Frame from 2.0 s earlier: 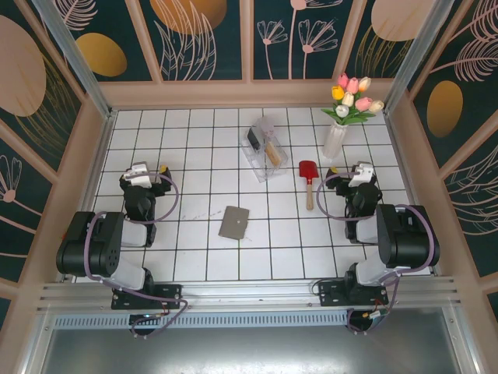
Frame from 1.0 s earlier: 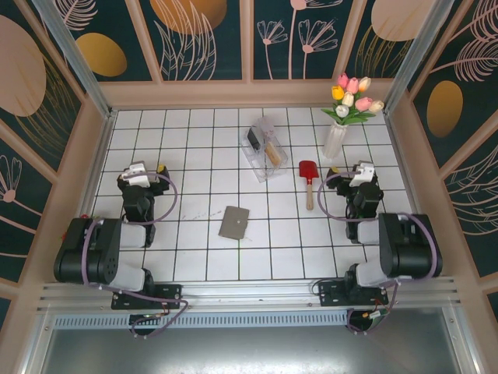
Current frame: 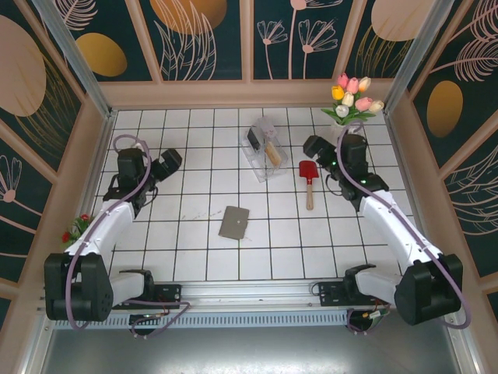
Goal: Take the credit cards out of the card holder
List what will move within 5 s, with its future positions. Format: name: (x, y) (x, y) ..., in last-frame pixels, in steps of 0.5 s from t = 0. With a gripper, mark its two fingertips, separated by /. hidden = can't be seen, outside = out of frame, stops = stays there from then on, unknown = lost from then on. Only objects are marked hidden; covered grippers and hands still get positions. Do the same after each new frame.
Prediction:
grey card holder: (234, 223) (234, 223) (234, 223) (234, 223) (234, 222) (234, 221) (236, 211) (237, 205) (235, 207) stops
robot's left gripper: (157, 170)/(176, 156) (203, 211)/(219, 203) (214, 222)/(221, 218) (217, 225)/(224, 222) (221, 226)/(227, 223) (224, 225)/(227, 223) (226, 214)/(227, 214) (228, 208)/(228, 208) (226, 210)/(226, 210) (224, 213)/(224, 213) (223, 213)/(223, 213)
robot's right gripper: (311, 142)/(333, 156) (267, 175)/(288, 186) (250, 201)/(262, 205) (244, 215)/(251, 217) (239, 215)/(245, 217) (240, 212)/(247, 214) (239, 203)/(251, 204) (235, 204)/(245, 205) (243, 205)/(249, 206) (251, 207)/(260, 208) (239, 204)/(249, 205)

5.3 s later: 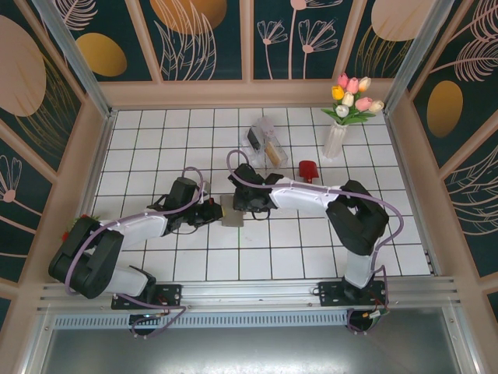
robot's left gripper: (223, 214)/(223, 214) (223, 215)/(223, 215) (209, 207)/(228, 201) (193, 210)/(213, 200) (195, 206)/(213, 197) (210, 209)/(219, 204) (214, 212)/(222, 207) (215, 213)/(224, 208) (219, 213)/(227, 209) (226, 212)/(234, 207) (237, 208)/(244, 203)
robot's right gripper: (239, 203)/(250, 204) (246, 206)/(250, 206) (247, 202)/(248, 202) (239, 198)/(240, 198) (241, 196)/(241, 196) (255, 197)/(256, 197) (261, 203)/(261, 203) (262, 207)/(263, 207) (263, 208)/(263, 208) (263, 208)/(263, 208) (266, 195)/(274, 198)

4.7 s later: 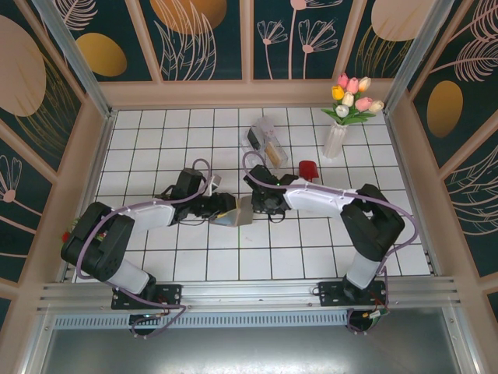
robot's left gripper: (231, 210)/(238, 206) (240, 210)/(247, 205) (242, 213)/(249, 209) (243, 213)/(243, 213) (231, 198)/(240, 193) (213, 207)/(229, 200) (217, 211)/(231, 205) (216, 212)/(231, 207) (220, 213)/(234, 208) (226, 212)/(239, 207) (236, 214)/(248, 209)
robot's right gripper: (261, 206)/(266, 206) (268, 192)/(277, 195) (260, 191)/(267, 193) (254, 201)/(254, 201) (255, 205)/(256, 205) stops

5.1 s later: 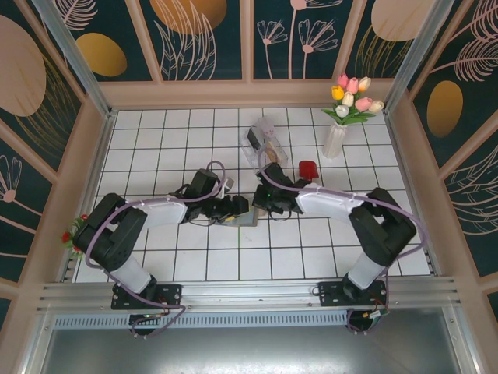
robot's left gripper: (239, 215)/(250, 210) (243, 215)/(249, 213) (239, 211)/(240, 211) (214, 216)/(227, 211) (216, 219)/(227, 214) (220, 219)/(231, 215) (230, 214)/(240, 210) (241, 213)/(250, 209) (243, 215)/(245, 214) (224, 200)/(227, 198) (216, 205)/(221, 203)
robot's right gripper: (258, 201)/(259, 202) (259, 194)/(260, 194) (254, 208)/(254, 208) (254, 208)/(254, 208) (254, 208)/(254, 208) (253, 208)/(254, 208) (253, 208)/(254, 208) (256, 200)/(257, 200) (256, 200)/(256, 201) (251, 203)/(252, 203) (232, 196)/(236, 198)

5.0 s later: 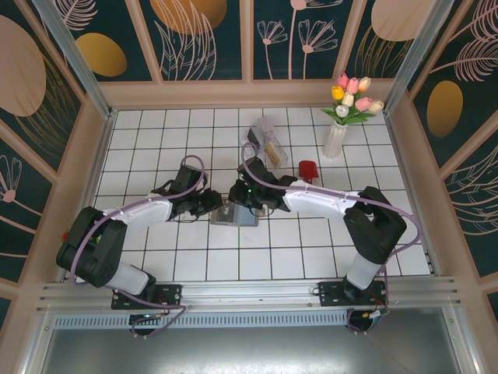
robot's right gripper: (232, 196)/(236, 198) (233, 205)/(237, 207) (236, 205)/(239, 206) (235, 207)/(237, 208) (234, 207)/(237, 208) (234, 206)/(238, 207) (234, 206)/(237, 207) (233, 207)/(236, 208) (234, 207)/(235, 207) (237, 208)/(237, 208) (239, 209)/(240, 209)

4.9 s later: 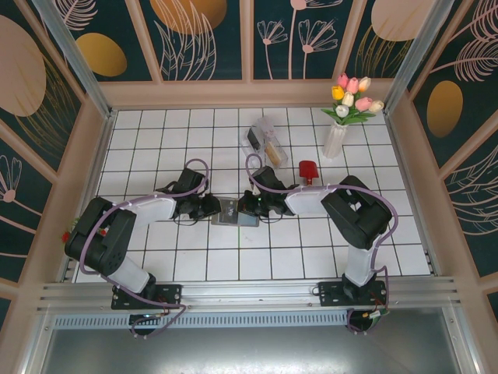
black VIP credit card: (229, 211) (229, 211) (230, 211) (230, 211) (230, 211) (236, 210) (238, 199) (238, 186) (238, 172) (238, 164) (239, 157)
robot's left gripper: (215, 211)/(219, 210) (217, 209)/(219, 208) (220, 210)/(222, 210) (220, 211)/(222, 210) (219, 211)/(222, 210) (219, 211)/(223, 209) (219, 207)/(225, 204) (221, 172)/(229, 166) (230, 166)/(233, 162) (229, 157)/(229, 157) (225, 151)/(225, 151)
robot's right gripper: (239, 209)/(240, 209) (239, 208)/(242, 209) (236, 207)/(241, 209) (235, 208)/(240, 210) (236, 208)/(238, 209) (242, 207)/(243, 207) (249, 200)/(250, 200) (251, 176)/(251, 176) (247, 167)/(247, 167) (238, 163)/(239, 166) (238, 162)/(238, 162)

